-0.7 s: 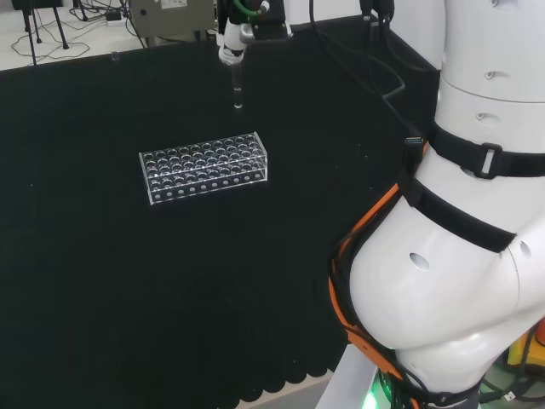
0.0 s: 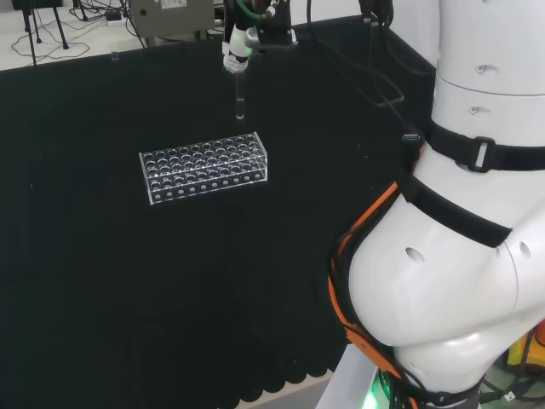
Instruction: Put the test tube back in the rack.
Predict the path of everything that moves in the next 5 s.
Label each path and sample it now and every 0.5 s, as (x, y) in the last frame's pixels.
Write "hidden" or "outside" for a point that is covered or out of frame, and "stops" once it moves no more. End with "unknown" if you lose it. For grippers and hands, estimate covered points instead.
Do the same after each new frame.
clear glass test tube: (239, 88) (240, 96) (241, 105) (242, 110) (242, 113) (242, 115) (242, 118) (242, 121) (244, 126) (245, 130) (243, 134)
robot's hand: (239, 61) (240, 70) (240, 80) (240, 87) (238, 89) (240, 91) (241, 92) (239, 95) (242, 99) (246, 108) (242, 110)

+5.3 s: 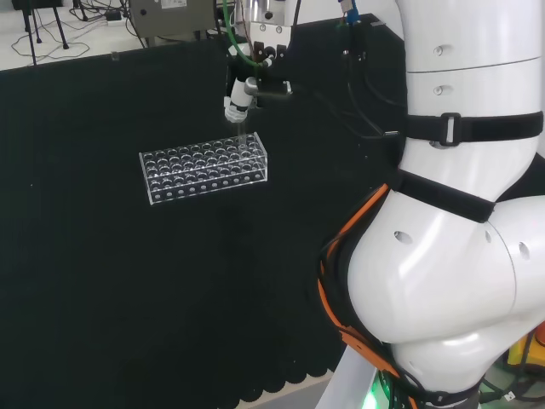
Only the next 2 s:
clear glass test tube: (242, 136) (243, 142) (243, 148) stops
robot's hand: (238, 113) (238, 120) (240, 128) (243, 135) (233, 112)

